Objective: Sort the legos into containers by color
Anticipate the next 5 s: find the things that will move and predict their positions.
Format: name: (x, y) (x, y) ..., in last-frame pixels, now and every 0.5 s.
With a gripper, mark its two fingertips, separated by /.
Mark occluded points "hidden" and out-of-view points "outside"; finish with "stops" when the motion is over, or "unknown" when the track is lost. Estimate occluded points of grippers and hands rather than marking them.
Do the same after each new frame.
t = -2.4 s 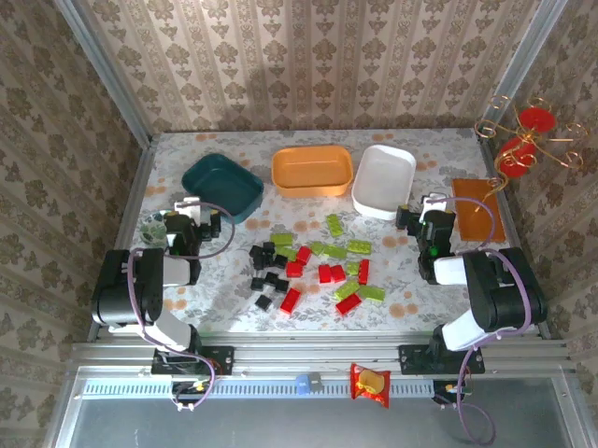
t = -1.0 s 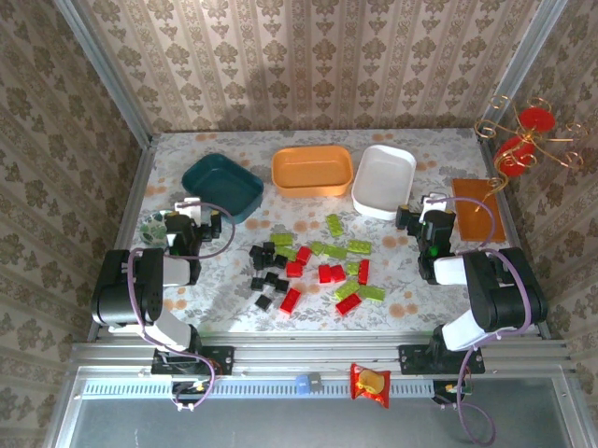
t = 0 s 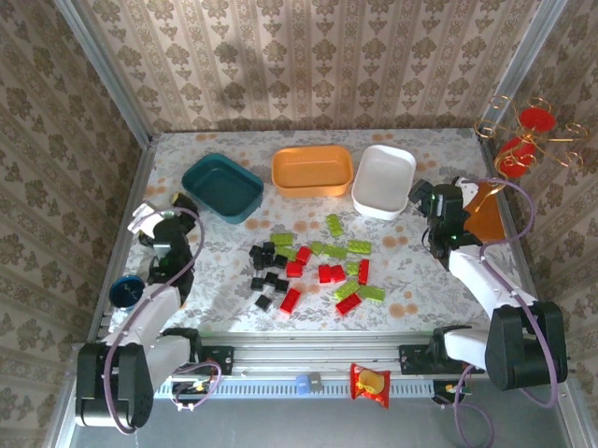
robot's left gripper: (153, 220)/(177, 197) (198, 211)/(224, 197) (219, 233)/(248, 225) (218, 236)/(247, 227) (220, 237)/(249, 229) (219, 239)/(249, 231) (220, 242)/(250, 235) (251, 240)/(278, 243) (258, 243)/(277, 247) (263, 243)/(275, 246) (264, 232)/(273, 233)
robot's right gripper: (424, 185)/(451, 206) (346, 218)/(375, 222) (323, 224)/(346, 223) (329, 227)/(341, 225) (336, 217)/(345, 216) (378, 184)/(387, 186) (378, 181)/(398, 188) (369, 208)/(390, 212) stops

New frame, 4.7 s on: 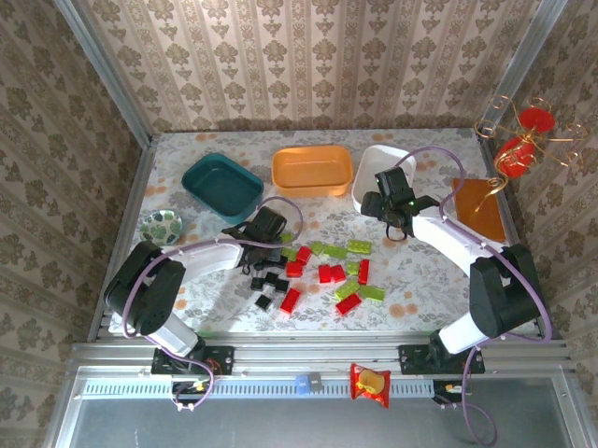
long lime green lego brick: (359, 246) (359, 246) (359, 246) (359, 246) (359, 246) hidden hidden hidden hidden (375, 181) (377, 178)
robot's left gripper: (265, 243)/(274, 245) (250, 219)/(259, 219) (213, 187)/(221, 185) (211, 181)/(237, 173) (239, 214)/(271, 213) (235, 228)/(268, 228) (234, 229)/(267, 228) (230, 231)/(263, 230) (220, 233)/(254, 231) (209, 234)/(244, 230) (208, 239)/(242, 234)
robot's right gripper: (370, 204)/(392, 210) (370, 204)/(392, 210) (372, 204)/(394, 210) (369, 221)/(392, 226) (350, 242)/(381, 248) (348, 241)/(377, 247) (354, 243)/(371, 246) (371, 204)/(389, 209) (379, 178)/(395, 183) (370, 171)/(396, 180) (357, 226)/(383, 231)

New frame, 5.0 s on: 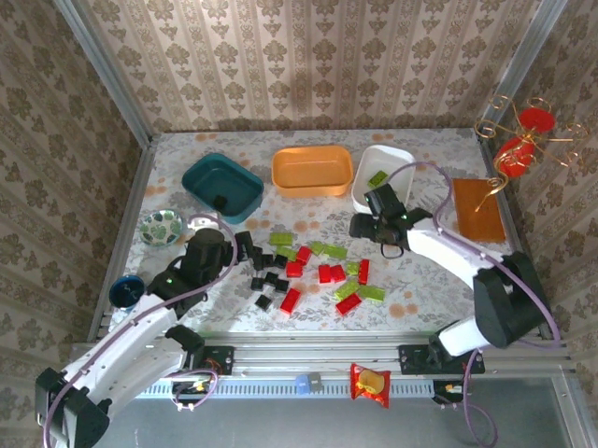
long red lego brick: (363, 272) (363, 272) (362, 260) (361, 248) (345, 219) (325, 186) (318, 172) stops
robot's left gripper: (208, 239)/(242, 234) (199, 243)/(234, 236) (183, 239)/(218, 228) (185, 239)/(220, 229) (188, 241)/(223, 232) (187, 242)/(222, 232) (204, 245)/(238, 240) (242, 256)/(265, 255) (249, 261)/(262, 261) (252, 259)/(258, 259) (251, 254)/(257, 254)
robot's right gripper: (358, 227)/(383, 232) (360, 263)/(377, 267) (361, 269)/(375, 272) (365, 260)/(372, 261) (326, 174)/(332, 174) (315, 159)/(328, 161) (316, 173)/(336, 176) (325, 204)/(345, 207) stops

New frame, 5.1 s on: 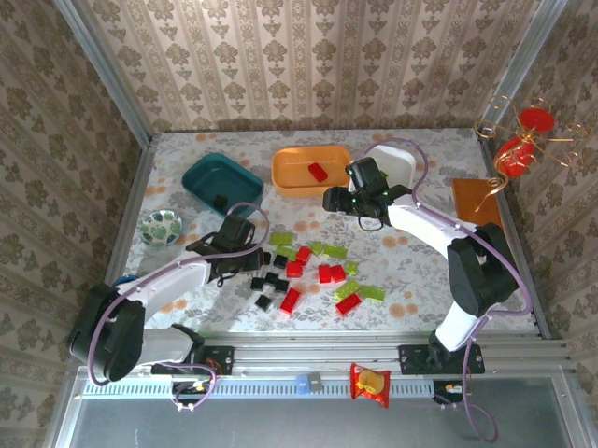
robot's left gripper: (251, 257)/(258, 257) (247, 261)/(261, 260) (248, 265)/(258, 265) (248, 243)/(255, 243) (228, 174)/(235, 172) (228, 176)/(243, 172) (243, 190)/(274, 184) (244, 231)/(275, 230) (239, 236)/(270, 236) (234, 240)/(266, 238) (231, 239)/(263, 237)
robot's right gripper: (328, 201)/(349, 204) (329, 201)/(350, 204) (329, 201)/(350, 204) (332, 204)/(353, 207) (338, 213)/(359, 217) (345, 218)/(367, 222) (347, 235)/(370, 239) (326, 266)/(347, 262) (316, 268)/(335, 262) (318, 272)/(329, 267) (315, 234)/(324, 231)

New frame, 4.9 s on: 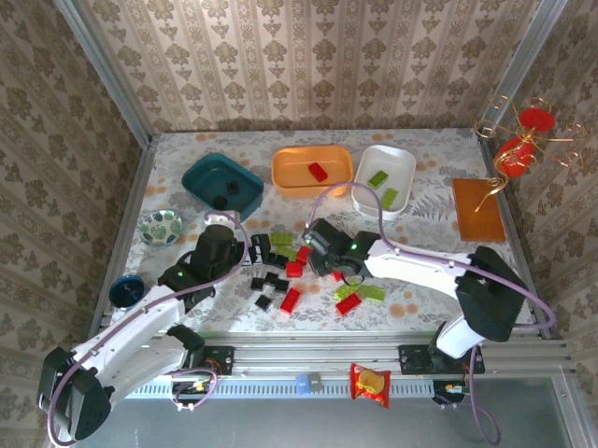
small lime green lego brick: hidden (351, 268) (351, 268) (351, 268) (352, 268) (352, 269) hidden hidden hidden (376, 195) hidden
robot's left gripper: (231, 239)/(263, 237) (231, 240)/(262, 238) (232, 248)/(263, 246) (234, 248)/(265, 247) (238, 248)/(269, 246) (239, 246)/(269, 244) (238, 246)/(268, 244) (239, 246)/(269, 244) (240, 249)/(270, 247) (241, 253)/(271, 252) (261, 236)/(290, 241)
robot's right gripper: (317, 260)/(326, 256) (302, 163)/(310, 162) (296, 160)/(316, 161) (314, 192)/(337, 191) (349, 259)/(372, 262) (345, 263)/(363, 267) (356, 264)/(367, 267) (374, 214)/(382, 217) (375, 176)/(383, 179) (369, 175)/(389, 181) (366, 195)/(388, 201)

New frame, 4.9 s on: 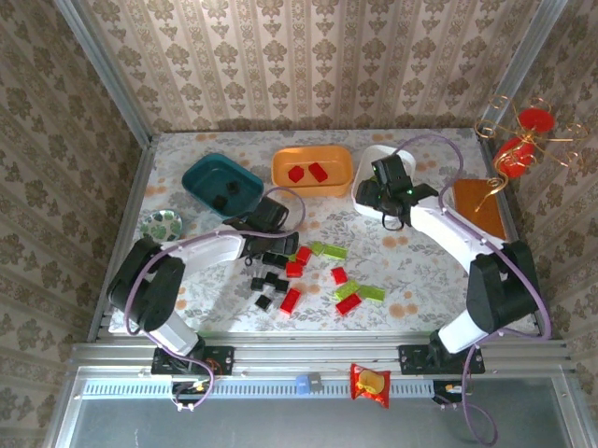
robot's left gripper: (261, 236)/(290, 241) (268, 231)/(292, 235) (267, 233)/(289, 236) (271, 228)/(296, 232) (272, 226)/(297, 231) (284, 216)/(308, 220) (291, 213)/(313, 219) (294, 217)/(310, 222) (300, 219)/(312, 222) (309, 203)/(326, 208) (298, 218)/(319, 225)
robot's right gripper: (365, 193)/(387, 199) (369, 193)/(392, 199) (369, 195)/(392, 202) (370, 196)/(393, 202) (371, 198)/(394, 204) (372, 196)/(395, 204) (372, 199)/(396, 206) (372, 199)/(396, 206) (376, 199)/(400, 207) (384, 204)/(408, 213) (385, 205)/(409, 215)

